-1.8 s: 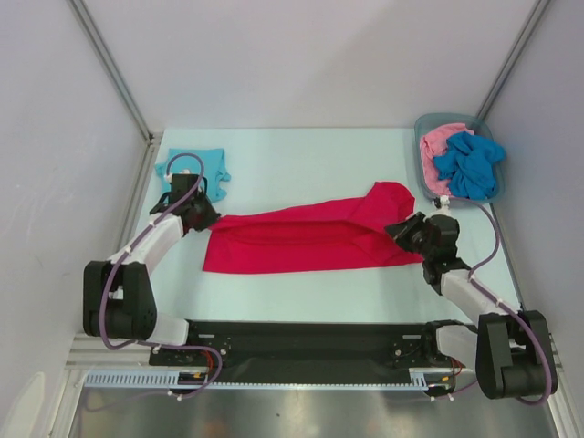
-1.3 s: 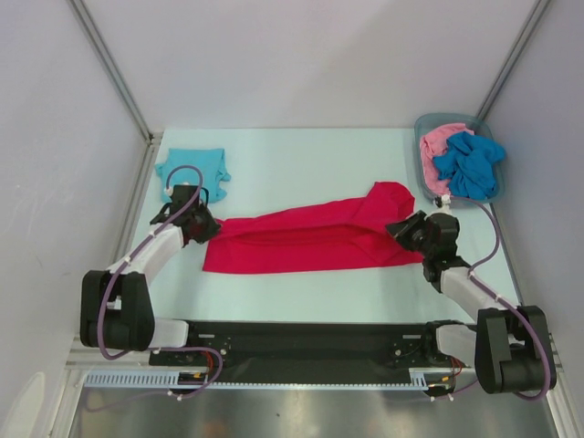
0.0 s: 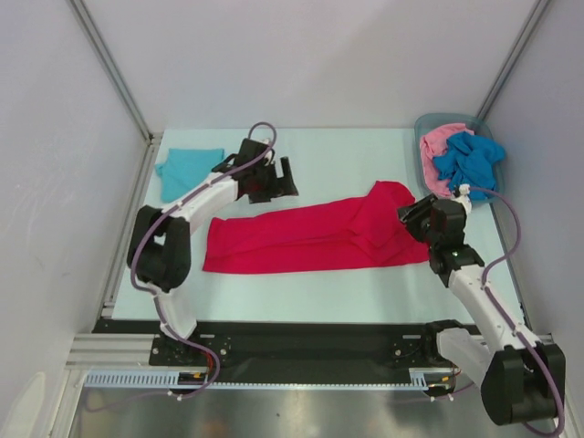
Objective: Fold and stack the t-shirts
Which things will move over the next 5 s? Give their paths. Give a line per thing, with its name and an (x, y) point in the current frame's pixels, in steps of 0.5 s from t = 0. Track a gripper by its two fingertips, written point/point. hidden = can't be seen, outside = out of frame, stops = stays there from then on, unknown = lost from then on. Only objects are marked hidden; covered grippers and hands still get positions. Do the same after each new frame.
robot's left gripper: (270, 200)/(296, 194) (310, 197)/(334, 198) (328, 202)/(350, 203) (347, 203)/(365, 203) (343, 203)/(362, 206) (321, 197)/(341, 197) (320, 190)/(341, 187) (298, 179)/(312, 171) (282, 178)/(305, 174) (257, 201)/(284, 200) (254, 202)/(282, 200)
robot's right gripper: (400, 209)/(407, 217) (407, 231)/(414, 240) (410, 249)/(416, 260) (415, 257)/(420, 268) (412, 256)/(418, 267) (409, 250)/(415, 259) (380, 217)/(386, 226) (378, 202)/(383, 210) (395, 211)/(402, 220) (413, 246)/(420, 255) (416, 261)/(423, 271)

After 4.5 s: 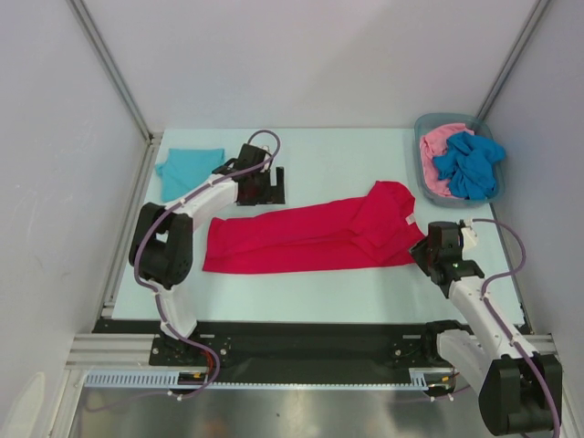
robot's left gripper: (256, 203)/(283, 202) (255, 201)/(282, 200) (260, 200)/(287, 198) (262, 201)/(288, 199) (259, 204)/(286, 202) (236, 220)/(265, 216) (231, 244)/(259, 239) (230, 217)/(258, 212) (219, 226)/(246, 220) (219, 223)/(241, 219) (230, 228)/(252, 226)
robot's right gripper: (413, 248)/(420, 258) (415, 263)/(423, 273) (408, 257)/(416, 268) (406, 245)/(414, 259) (406, 247)/(406, 247) (407, 232)/(407, 232) (405, 223)/(405, 223) stops

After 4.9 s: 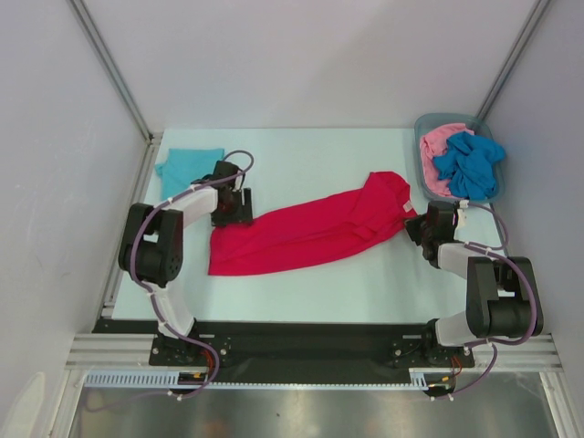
red t-shirt: (318, 230) (319, 230) (319, 228) (327, 228) (332, 233) stops
robot's left gripper: (228, 227)/(250, 225) (243, 233)/(243, 233) (251, 242)/(251, 242) (284, 280)/(284, 280) (312, 291)/(312, 291) (292, 289)/(314, 286) (283, 286)/(305, 282) (284, 291)/(306, 288) (286, 285)/(307, 282) (288, 281)/(308, 279) (292, 281)/(312, 279)
robot's right gripper: (406, 220)/(406, 220) (406, 220)/(406, 220) (400, 207)/(400, 207) (370, 157)/(370, 157) (349, 159)/(349, 159) (352, 157)/(357, 161) (383, 144)/(391, 151) (370, 238)/(378, 244) (355, 261)/(363, 266) (351, 286)/(359, 291) (345, 301)/(353, 306)

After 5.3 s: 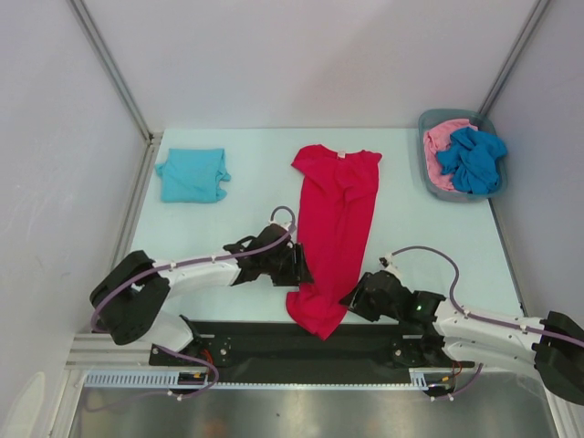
robot's left gripper: (298, 283)/(313, 281) (296, 291)/(306, 290) (303, 298)/(303, 298) (289, 302)/(301, 300) (291, 301)/(308, 298) (294, 300)/(312, 297) (294, 299)/(312, 296) (293, 298)/(310, 294) (293, 297)/(310, 294) (300, 300)/(300, 300) (302, 305)/(302, 305)
robot's right gripper: (341, 302)/(349, 307) (343, 304)/(343, 304) (348, 295)/(348, 295) (352, 286)/(356, 289) (357, 283)/(363, 287) (367, 288)/(373, 293) (353, 304)/(360, 309) (346, 304)/(355, 310) (350, 307)/(353, 309) stops

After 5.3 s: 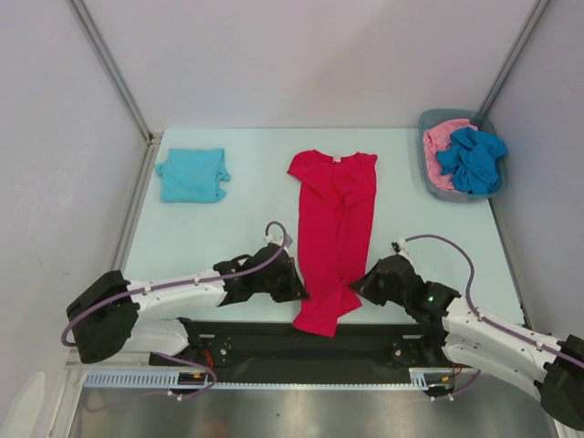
red t-shirt: (335, 235) (335, 228) (335, 213) (335, 208) stops
robot's left gripper: (308, 296)/(308, 296) (309, 275)/(309, 275) (316, 236)/(316, 236) (311, 223)/(311, 223) (302, 212)/(323, 206) (290, 217)/(315, 211) (285, 248)/(308, 242) (291, 238)/(310, 232) (293, 238)/(311, 232) (295, 236)/(311, 231) (301, 237)/(304, 236)
robot's right gripper: (351, 287)/(351, 287) (352, 277)/(352, 277) (358, 245)/(358, 245) (355, 228)/(355, 228) (348, 210)/(354, 215) (359, 188)/(366, 193) (365, 238)/(371, 243) (360, 237)/(366, 241) (355, 239)/(360, 243) (353, 237)/(356, 240) (352, 238)/(352, 238)

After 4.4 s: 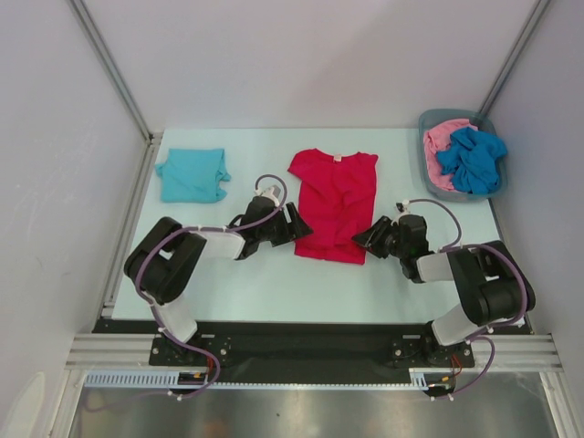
robot's left gripper: (295, 236)/(312, 231) (301, 236)/(304, 235) (301, 238)/(304, 237) (302, 238)/(304, 237) (302, 238)/(304, 237) (302, 238)/(304, 237) (303, 238)/(303, 237) (306, 223)/(306, 223) (305, 217)/(313, 214) (296, 230)/(315, 225) (298, 229)/(311, 225)
robot's right gripper: (353, 237)/(357, 240) (352, 238)/(352, 238) (352, 234)/(354, 236) (355, 235)/(358, 237) (359, 232)/(363, 234) (355, 231)/(359, 233) (355, 232)/(355, 232) (356, 218)/(356, 218) (357, 208)/(357, 208) stops

